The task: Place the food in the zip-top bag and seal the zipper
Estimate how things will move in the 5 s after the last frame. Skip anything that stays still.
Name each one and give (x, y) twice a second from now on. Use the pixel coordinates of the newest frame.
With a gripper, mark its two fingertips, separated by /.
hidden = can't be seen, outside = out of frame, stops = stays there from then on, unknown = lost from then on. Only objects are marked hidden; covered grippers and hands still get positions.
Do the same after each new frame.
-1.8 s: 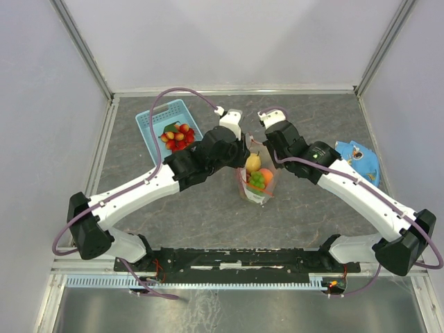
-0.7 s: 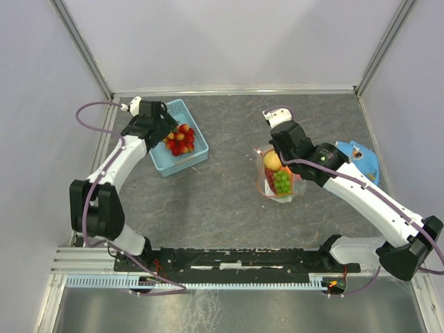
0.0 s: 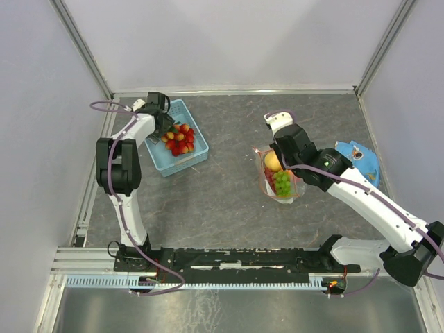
clear zip-top bag with orange zipper: (279, 175) (279, 175) (279, 175) (276, 175) (273, 175) (269, 174) (262, 174) stops
red lychee bunch with leaves: (179, 139) (182, 142) (185, 145) (181, 142) (184, 142) (207, 149) (223, 167) (236, 177) (249, 180) stops
yellow pear: (273, 162) (273, 162) (272, 162) (269, 161) (265, 161) (263, 160) (253, 162) (250, 163) (250, 162) hidden hidden
green grapes: (282, 183) (281, 183) (281, 183) (278, 183) (273, 183) (269, 182) (259, 184) stops
orange peach: (287, 173) (287, 173) (287, 173) (288, 173) (287, 172) (283, 171) (269, 171) (266, 171) (267, 171) stops
dark red grapes: (270, 179) (269, 179) (269, 179) (267, 180) (263, 180) (258, 177) (247, 178) hidden hidden hidden hidden
robot's left gripper: (158, 140)/(168, 127) (167, 142)/(172, 137) (173, 137)/(173, 137) (171, 122)/(171, 122) (178, 116)/(178, 116) (208, 120)/(208, 120) (228, 134)/(228, 134) (249, 148)/(249, 148) (259, 155)/(259, 155) (262, 156)/(262, 156) (254, 163)/(254, 163)
robot's right gripper: (285, 153)/(285, 153) (284, 152)/(284, 152) (283, 152)/(283, 152) (280, 152)/(280, 152) (269, 150)/(269, 150) (266, 149)/(266, 149) (263, 151)/(263, 151) stops

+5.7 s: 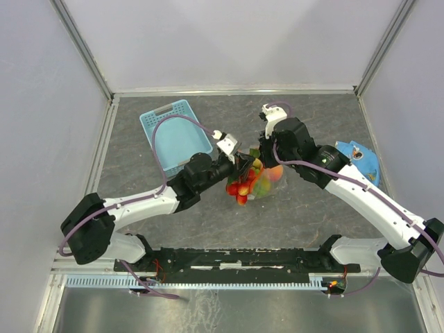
clear zip-top bag with orange zipper: (264, 175) (264, 172) (264, 171) (265, 171) (267, 171) (269, 171) (269, 171) (268, 170) (264, 171) (261, 172) (252, 176)
red lychee bunch with leaves: (243, 182) (241, 176) (239, 172) (240, 171) (242, 174) (245, 177) (245, 178) (246, 179) (247, 179) (246, 178) (243, 175)
green grapes: (260, 187) (262, 185) (260, 184) (261, 183) (264, 182) (268, 181) (268, 181) (268, 181) (268, 182) (266, 184) (253, 192)
orange peach: (274, 173) (275, 172) (276, 173) (277, 172) (278, 169) (280, 165) (280, 165) (278, 165) (275, 165) (273, 166) (262, 172)
robot's left gripper: (254, 156)/(254, 156) (251, 151)/(251, 151) (246, 146)/(246, 146) (244, 149)/(251, 148) (238, 142)/(248, 141) (215, 169)/(226, 169) (221, 188)/(228, 187) (228, 187)/(235, 186) (240, 185)/(242, 184) (239, 179)/(239, 179) (233, 173)/(233, 173)

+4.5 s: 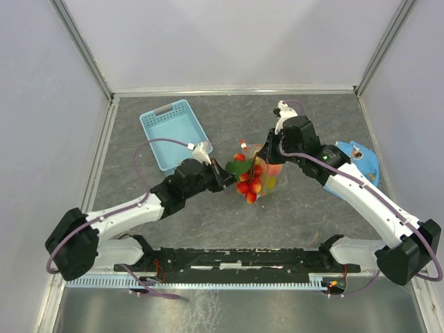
clear zip-top bag with orange zipper: (261, 172) (251, 176) (250, 178) stops
red lychee bunch with leaves: (246, 178) (243, 175) (243, 174) (243, 174) (243, 174) (243, 175) (243, 175) (242, 173) (243, 169) (249, 170) (249, 169)
green grapes: (266, 184) (252, 193) (249, 195) (249, 195) (249, 195) (249, 194) (249, 194) (247, 193) (243, 192) (241, 189) (241, 189)
orange peach: (273, 166) (261, 173) stops
robot's left gripper: (238, 178)/(238, 178) (233, 173)/(233, 173) (233, 172)/(233, 172) (233, 172)/(233, 172) (233, 173)/(233, 173) (233, 173)/(233, 173) (233, 173)/(233, 173) (231, 171)/(231, 171) (229, 171)/(229, 171) stops
robot's right gripper: (259, 153)/(259, 153) (264, 155)/(264, 155) (260, 151)/(266, 149) (246, 169)/(253, 167) (252, 166)/(259, 166) (246, 156)/(253, 158) (242, 157)/(245, 157) (243, 157)/(243, 157) (244, 150)/(244, 150) (251, 147)/(251, 147) (250, 149)/(250, 149)

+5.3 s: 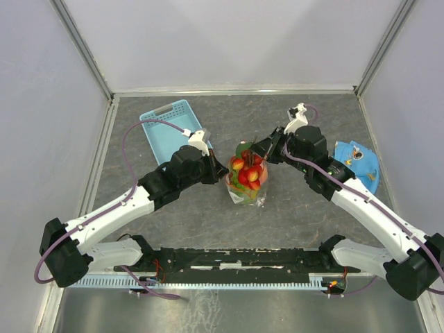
clear zip-top bag with orange zipper: (247, 178) (247, 178) (248, 178) (248, 182) (248, 184) (251, 185) stops
red lychee bunch with leaves: (248, 169) (247, 170) (249, 173) (250, 180) (250, 184) (247, 179) (255, 185) (253, 186) (254, 192) (255, 187) (255, 182)
green grapes: (241, 189) (241, 189) (241, 189) (241, 192) (241, 194) (243, 196) (243, 196) (242, 198) (243, 198) (244, 200) (240, 202)
orange peach: (258, 174) (259, 175) (259, 175) (260, 179) (262, 181) (265, 180) (268, 186) (267, 186) (269, 191) (269, 191) (265, 190)
dark red grapes: hidden hidden hidden hidden hidden hidden (236, 176) (234, 178) (236, 180) hidden (226, 190)
robot's left gripper: (227, 170)/(227, 170) (229, 170)/(229, 170) (228, 170)/(228, 170) (228, 169)/(228, 169) (229, 170)/(229, 170) (232, 170)/(232, 170) (231, 169)/(231, 169) (230, 167)/(230, 167) (232, 168)/(232, 168) (234, 171)/(234, 171) (236, 172)/(236, 172)
robot's right gripper: (251, 146)/(251, 146) (254, 145)/(254, 145) (255, 153)/(255, 153) (248, 160)/(248, 160) (250, 161)/(250, 161) (244, 160)/(244, 160) (253, 168)/(253, 168) (248, 171)/(249, 171) (243, 181)/(243, 181) (253, 168)/(256, 168) (253, 164)/(257, 163)

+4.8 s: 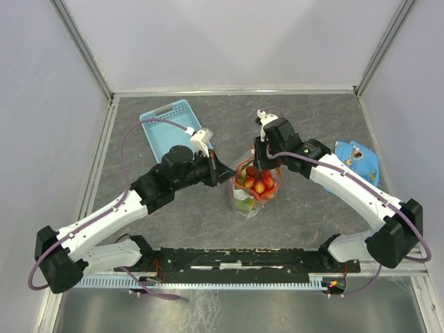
clear zip-top bag with orange zipper: (255, 185) (249, 185) (246, 184) (243, 184) (243, 184) (247, 183) (253, 181) (255, 180) (255, 180) (255, 180) (248, 179)
yellow pear: hidden hidden hidden hidden hidden hidden (246, 169) (246, 169) (247, 170) (246, 170) (231, 174)
green grapes: (244, 202) (237, 202) (237, 203) (236, 203) (236, 203) (247, 200) (263, 195) (271, 192) (271, 192) (271, 192) hidden
orange peach: (268, 189) (263, 191) hidden hidden hidden hidden (267, 173) (267, 173) (267, 172) (266, 172) (253, 169)
robot's left gripper: (236, 173)/(236, 173) (239, 171)/(239, 171) (237, 172)/(237, 172) (234, 171)/(234, 171) (234, 171)/(234, 171) (229, 173)/(229, 173) (230, 173)/(230, 173) (206, 162)/(219, 166) (210, 162)/(221, 173) (226, 164)/(229, 175) (226, 172)/(226, 172)
robot's right gripper: (255, 163)/(259, 162) (246, 166)/(248, 165) (240, 166)/(243, 164) (261, 167)/(267, 165) (265, 181)/(271, 180) (259, 160)/(259, 160) stops

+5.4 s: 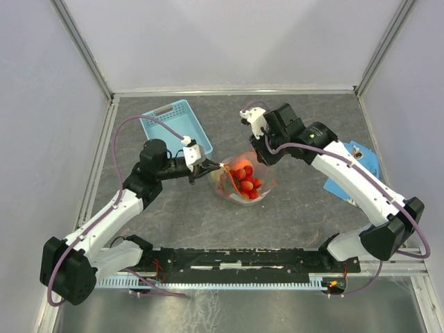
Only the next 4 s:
robot's right gripper: (258, 159)/(261, 157) (252, 185)/(256, 179) (237, 199)/(238, 195) (252, 186)/(252, 186) (252, 184)/(254, 179) (223, 175)/(225, 162) (221, 167)/(221, 161) (220, 168)/(220, 167) (228, 164)/(228, 164)

